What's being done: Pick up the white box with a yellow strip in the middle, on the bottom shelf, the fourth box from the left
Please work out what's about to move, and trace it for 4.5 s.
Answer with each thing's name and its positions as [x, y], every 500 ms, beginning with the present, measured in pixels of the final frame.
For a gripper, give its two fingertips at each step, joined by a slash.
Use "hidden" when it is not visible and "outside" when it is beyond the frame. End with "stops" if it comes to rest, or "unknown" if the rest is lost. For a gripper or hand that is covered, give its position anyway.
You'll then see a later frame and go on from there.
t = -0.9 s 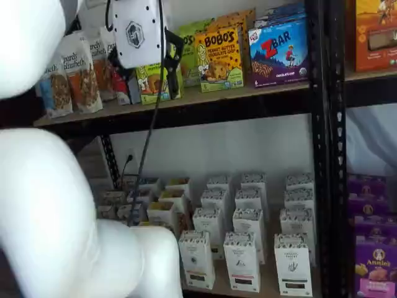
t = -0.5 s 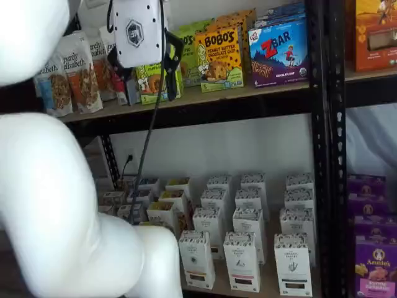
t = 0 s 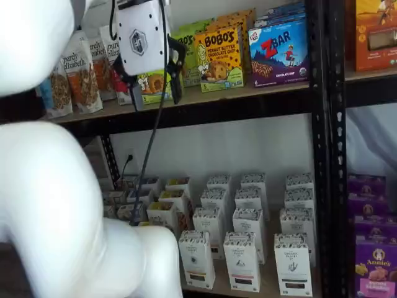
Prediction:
gripper: [140, 101]/[176, 95] [144, 121]/[177, 117] [140, 147]/[170, 145] [140, 168]/[168, 166] [155, 176]/[181, 173] [162, 187]/[188, 186] [164, 204]/[188, 203] [167, 211]/[190, 211] [168, 221]/[190, 222] [171, 229]/[193, 229]

